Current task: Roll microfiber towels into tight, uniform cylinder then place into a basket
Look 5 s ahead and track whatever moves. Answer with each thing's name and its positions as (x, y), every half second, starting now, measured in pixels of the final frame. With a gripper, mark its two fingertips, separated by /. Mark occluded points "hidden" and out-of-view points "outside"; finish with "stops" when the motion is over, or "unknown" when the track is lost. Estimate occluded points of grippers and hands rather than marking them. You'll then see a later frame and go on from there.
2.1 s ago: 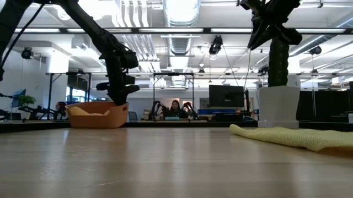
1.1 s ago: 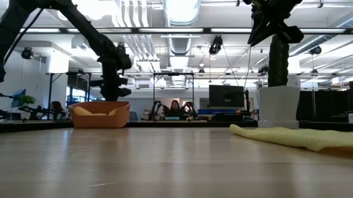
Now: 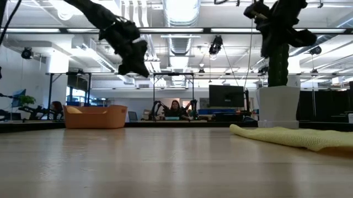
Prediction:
yellow microfiber towel: (302, 137) (302, 137) (302, 137) (302, 137) (302, 137) (300, 136) (287, 130) (240, 106) (203, 86) (187, 71) (189, 63)
robot's left gripper: (146, 76)/(148, 74) (149, 45)/(149, 43) (139, 33)/(139, 31) (136, 40)/(137, 38) (136, 41)/(137, 39) (138, 41)/(139, 39) (147, 37)/(148, 34) (171, 29)/(172, 26) (180, 21)/(180, 11) (181, 20)/(179, 8) (183, 19)/(182, 7)
robot's right gripper: (262, 58)/(264, 59) (263, 80)/(268, 82) (260, 106)/(274, 109) (264, 120)/(276, 122) (263, 127)/(272, 131) (255, 127)/(262, 131) (249, 115)/(249, 115) (222, 64)/(222, 64) (196, 29)/(196, 29) (181, 4)/(181, 4) (181, 1)/(181, 1)

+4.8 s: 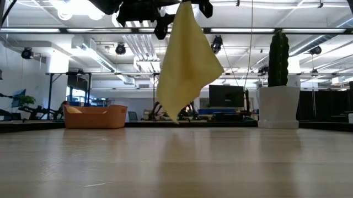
yellow microfiber towel: (187, 63) (192, 64) (184, 63) (177, 65) (171, 68) (168, 65) (170, 66) (169, 61) (162, 47) (161, 35) (160, 24)
robot's left gripper: (181, 14)/(179, 3) (183, 22)/(183, 11) (181, 16)/(181, 16) (176, 18)/(176, 18) (173, 21)/(173, 21) (172, 22)/(172, 22) (171, 20)/(171, 20) (171, 18)/(171, 18) (165, 6)/(165, 6) outside outside
robot's right gripper: (181, 1)/(181, 1) (181, 2)/(181, 2) (180, 2)/(180, 2) (181, 2)/(181, 2) (181, 2)/(182, 9) outside/(174, 8) (166, 12)/(171, 20) (169, 20)/(174, 26) (172, 24)/(178, 26) (160, 18)/(169, 21) (168, 22)/(179, 24)

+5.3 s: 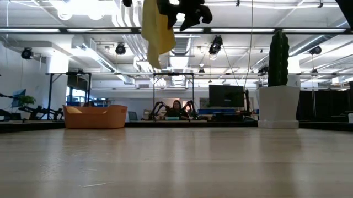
yellow microfiber towel: (158, 19) (157, 16) (156, 12) (154, 13) (163, 21) (171, 29) (179, 36) (242, 58) (199, 68) (220, 76) (207, 76)
robot's left gripper: outside outside outside outside outside outside (149, 4)/(149, 1) (143, 32)/(141, 22) outside (186, 8)/outside (190, 9)/(185, 1)
robot's right gripper: (169, 28)/(180, 30) (171, 36)/(182, 37) (170, 37)/(176, 38) (172, 36)/(174, 36) (178, 12)/(178, 12) outside outside outside outside outside outside

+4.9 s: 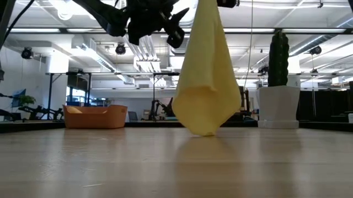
yellow microfiber towel: (207, 76) (210, 76) (210, 76) (206, 68) (202, 60) stops
robot's left gripper: (187, 8)/outside (197, 10)/(193, 2) (203, 4)/outside (208, 15)/(206, 7) (200, 44)/(199, 38) (192, 63)/(190, 57) (193, 58)/(191, 53) (191, 65)/(189, 60) (193, 61)/(191, 56) (195, 60)/(193, 56) (195, 63)/(194, 62)

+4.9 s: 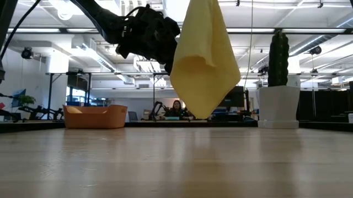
yellow microfiber towel: (205, 58) (195, 62) (194, 70) (172, 64) (173, 80) (164, 90) (154, 100) (168, 114) (163, 118) (166, 125) (167, 129)
robot's left gripper: (196, 59)/(195, 57) (186, 71)/(186, 71) (145, 58)/(145, 58) (126, 36)/(126, 36) (132, 38)/(132, 38) (114, 44)/(114, 44) (53, 67)/(53, 67) (75, 96)/(75, 96) (78, 92)/(78, 92) (88, 103)/(88, 103) (93, 116)/(93, 116)
robot's right gripper: outside outside outside (227, 26)/(227, 26) (224, 47)/(224, 47) (225, 31)/(225, 31) (248, 50)/(248, 50) (273, 78)/(273, 78) (261, 94)/(261, 94) (251, 112)/(251, 112) (245, 122)/(245, 122)

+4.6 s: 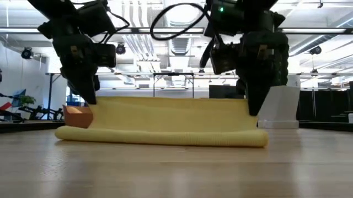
yellow microfiber towel: (167, 127) (167, 130) (167, 133) (165, 133) (164, 134) (164, 134) (163, 134) (161, 135) (156, 135) (161, 135) (163, 134)
robot's left gripper: (94, 104)/(94, 104) (94, 118)/(94, 118) (100, 126)/(100, 126) (102, 123)/(102, 121) (107, 82)/(105, 74) (101, 80)/(95, 69) (94, 119)/(89, 110) (67, 136)/(61, 127) (71, 126)/(66, 116) (120, 98)/(117, 89) (116, 126)/(116, 121)
robot's right gripper: (253, 116)/(253, 116) (246, 123)/(246, 123) (249, 132)/(249, 132) (251, 132)/(252, 135) (260, 102)/(263, 110) (228, 69)/(232, 79) (221, 96)/(228, 105) (222, 132)/(230, 137) (226, 130)/(232, 133) (215, 71)/(222, 80) (225, 109)/(236, 116)

